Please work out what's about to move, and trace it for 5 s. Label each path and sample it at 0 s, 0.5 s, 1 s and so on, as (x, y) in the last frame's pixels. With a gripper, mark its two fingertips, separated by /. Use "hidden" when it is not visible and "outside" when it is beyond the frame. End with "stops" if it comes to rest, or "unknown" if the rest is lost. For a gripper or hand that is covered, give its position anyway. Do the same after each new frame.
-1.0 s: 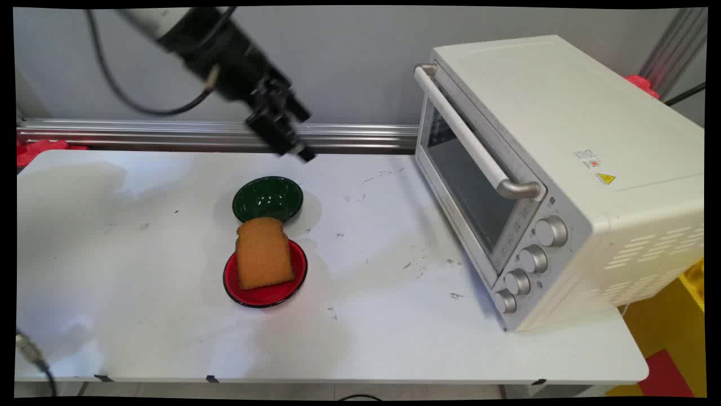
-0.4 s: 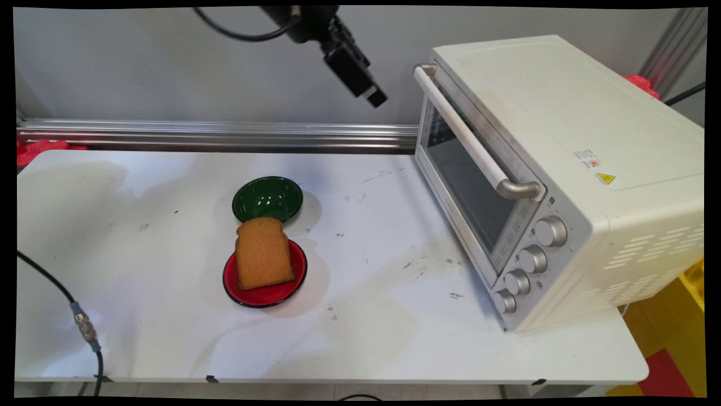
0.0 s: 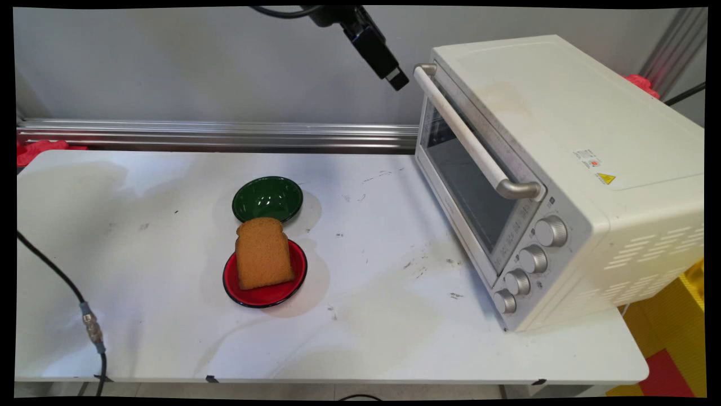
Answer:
toaster oven glass door with handle: (471, 166) (471, 166) (471, 166) (471, 166) (471, 166) (471, 166) (470, 166) (467, 167) (455, 173) (441, 179) (429, 185)
black robot gripper: (401, 85)/(384, 47) (406, 77)/(395, 51) (423, 76)/(413, 55) (445, 82)/(435, 63) (457, 93)/(447, 73) (463, 101)/(453, 82) (464, 109)/(455, 90) (458, 118)/(449, 100) (438, 132)/(430, 114) (412, 145)/(405, 128) (392, 156)/(385, 139)

